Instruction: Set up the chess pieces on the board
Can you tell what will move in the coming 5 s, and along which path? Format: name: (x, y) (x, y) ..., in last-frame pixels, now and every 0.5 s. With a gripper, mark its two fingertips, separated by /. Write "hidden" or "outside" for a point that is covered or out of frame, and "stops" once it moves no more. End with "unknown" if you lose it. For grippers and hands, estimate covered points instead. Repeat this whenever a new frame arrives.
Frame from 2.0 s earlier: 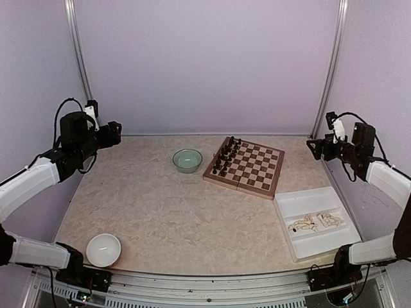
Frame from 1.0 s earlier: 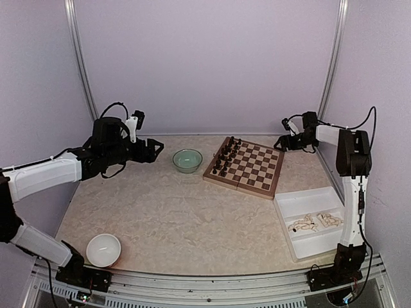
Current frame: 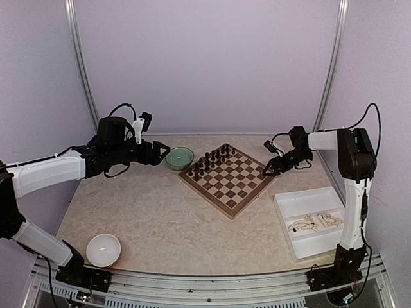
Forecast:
wooden chessboard with black pieces: (227, 180) (209, 191) (207, 192) (205, 194) (204, 198) (208, 210) (207, 217) stops
robot's left gripper: (152, 146)/(169, 150) (147, 150)/(166, 150) (153, 188)/(171, 182) (153, 202)/(165, 197) (163, 207)/(167, 205) (164, 219)/(168, 218) (159, 224)/(170, 221) (152, 133)/(180, 132) (160, 117)/(189, 119) (165, 133)/(190, 138) (170, 138)/(193, 143)
robot's right gripper: (263, 174)/(269, 172) (249, 199)/(254, 192) (245, 202)/(250, 193) (237, 195)/(242, 191) (241, 201)/(244, 197) (248, 219)/(250, 214) (250, 228)/(252, 221) (289, 181)/(294, 173) (315, 199)/(321, 190) (318, 222)/(321, 214) (312, 217)/(315, 211)

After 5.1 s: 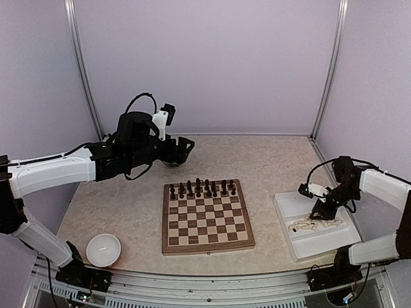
white chess piece: (308, 219) (309, 219) (310, 220) (310, 219) (279, 220) (247, 220) (228, 227) (223, 233) stops
robot's left gripper: (170, 138)/(193, 144) (169, 138)/(192, 143) (169, 139)/(192, 143) (169, 139)/(192, 143) (167, 135)/(190, 139) (163, 136)/(186, 139) (161, 132)/(184, 136) (159, 130)/(182, 133) (159, 130)/(182, 133) (168, 134)/(187, 137) (187, 154)/(203, 160)
robot's right gripper: (311, 217)/(314, 211) (307, 216)/(309, 211) (308, 218)/(309, 215) (309, 217)/(310, 215) (298, 198)/(299, 196) (252, 214)/(252, 212) (226, 228)/(226, 225) (224, 234)/(223, 232) (225, 230)/(221, 217) (266, 198)/(267, 187) (307, 208)/(311, 201)

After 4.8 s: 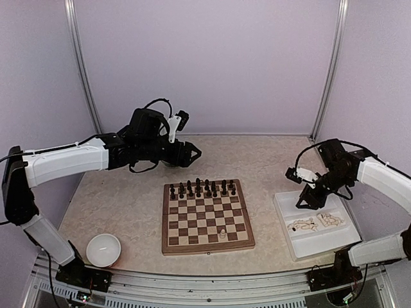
white chess piece: (304, 224) (304, 224) (304, 224) (304, 224) (304, 216) (285, 201) (274, 195) (271, 197) (268, 198) hidden hidden
robot's left gripper: (184, 148)/(200, 154) (192, 155)/(208, 162) (192, 155)/(208, 163) (192, 155)/(208, 163) (192, 155)/(209, 163) (224, 164)/(236, 170) (257, 190)/(267, 194) (267, 193)/(275, 195) (271, 194)/(273, 195) (225, 187)/(228, 189) (188, 203)/(191, 205)
robot's right gripper: (298, 206)/(302, 197) (311, 220)/(313, 215) (306, 224)/(308, 219) (306, 225)/(307, 220) (307, 219)/(308, 216) (284, 195)/(284, 192) (275, 199)/(274, 196) (274, 200)/(273, 197) (274, 203)/(273, 196) (281, 193)/(284, 177) (280, 194)/(286, 178)

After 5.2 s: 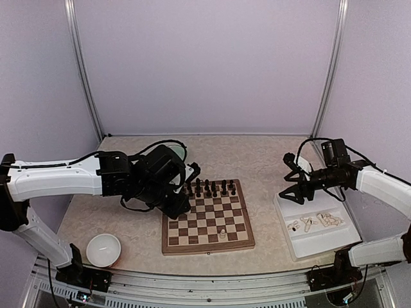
robot's left gripper: (186, 207)/(189, 209) (195, 226)/(198, 228) (200, 236)/(203, 238) (202, 235)/(206, 238) (202, 233)/(207, 237) (199, 228)/(208, 236) (217, 159)/(230, 167) (210, 172)/(222, 180) (218, 175)/(230, 185) stops
robot's right gripper: (280, 195)/(286, 179) (280, 196)/(285, 180) (280, 197)/(285, 181) (280, 198)/(285, 182) (280, 198)/(285, 183) (279, 199)/(284, 183) (308, 194)/(312, 185) (320, 215)/(323, 208) (323, 228)/(326, 222) (324, 227)/(328, 221) (323, 224)/(325, 222)

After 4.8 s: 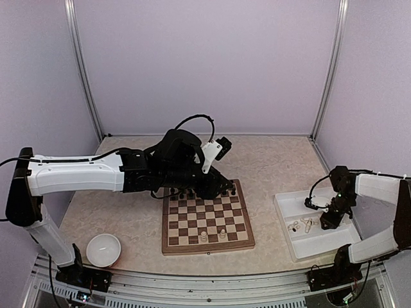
white chess piece: (322, 222) (319, 207) (298, 185) (289, 190) (281, 195) (280, 192) (280, 191) (269, 175) (262, 152) (262, 147) (263, 147)
robot's left gripper: (219, 175)/(230, 185) (226, 180)/(237, 190) (270, 181)/(280, 184) (280, 190)/(287, 191) (275, 197)/(279, 197) (273, 194)/(278, 193) (273, 188)/(276, 187) (257, 183)/(260, 182) (253, 148)/(253, 145) stops
robot's right gripper: (323, 228)/(326, 222) (322, 213)/(324, 211) (302, 194)/(302, 191) (286, 203)/(286, 200) (286, 203)/(285, 199) (283, 197)/(283, 194) (283, 198)/(282, 194) (283, 175)/(284, 157) (272, 153)/(273, 138) (267, 154)/(266, 142) (263, 152)/(263, 147)

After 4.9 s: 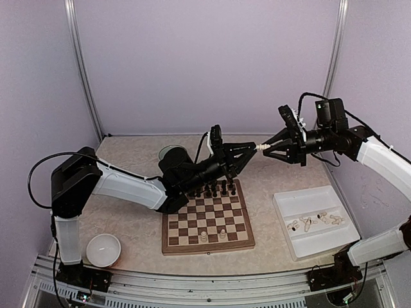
white chess piece: (263, 147) (262, 147) (258, 139) (236, 169) (214, 202) (211, 218) (212, 224) (214, 227) (216, 228) (225, 206) (235, 187)
robot's left gripper: (255, 149)/(254, 146) (255, 150)/(254, 146) (247, 155)/(247, 149) (174, 105)/(184, 102) (133, 118)/(145, 115) (132, 115)/(142, 111) (132, 116)/(142, 112) (133, 117)/(143, 113) (133, 117)/(143, 113) (149, 124)/(160, 123) (177, 212)/(184, 218)
robot's right gripper: (263, 153)/(263, 147) (262, 151)/(262, 146) (262, 142)/(262, 139) (245, 156)/(245, 152) (215, 203)/(215, 200) (213, 220)/(212, 216) (214, 224)/(213, 221) (215, 229)/(214, 226) (216, 230)/(215, 227) (223, 209)/(222, 205) (242, 185)/(242, 182)

